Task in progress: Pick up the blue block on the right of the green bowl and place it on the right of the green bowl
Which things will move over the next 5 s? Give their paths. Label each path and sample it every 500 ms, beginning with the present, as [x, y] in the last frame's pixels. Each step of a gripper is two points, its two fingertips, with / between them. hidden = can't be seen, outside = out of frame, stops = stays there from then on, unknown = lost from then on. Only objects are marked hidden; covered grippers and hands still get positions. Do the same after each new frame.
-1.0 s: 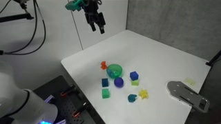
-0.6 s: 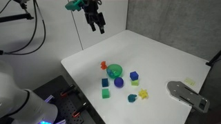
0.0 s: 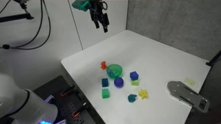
blue block: [134, 76] [134, 76] [134, 76] [134, 76] [134, 76] [134, 76] [134, 76] [134, 76] [134, 74] [132, 63] [125, 53]
gripper: [106, 33]/[98, 29] [116, 38]/[109, 33] [126, 47]/[120, 40] [132, 56]/[126, 50] [137, 67]/[132, 60] [137, 75]/[132, 69] [137, 76]/[131, 70] [137, 77]/[131, 71] [136, 77]/[133, 74] [135, 67]/[132, 64] [128, 52]/[124, 50]

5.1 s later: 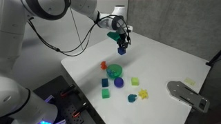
blue block: [122, 51] [111, 52] [107, 54] [108, 57] [109, 60] [110, 60] [112, 60] [113, 60] stops
gripper: [124, 51]/[121, 49] [113, 52]/[109, 50] [109, 55]/[105, 53] [110, 58]/[107, 56] [111, 61]/[108, 59] [113, 59]/[108, 56] [116, 55]/[111, 51] [118, 50]/[112, 46] [119, 52]/[112, 48] [116, 52]/[108, 46] [112, 42]/[104, 36]

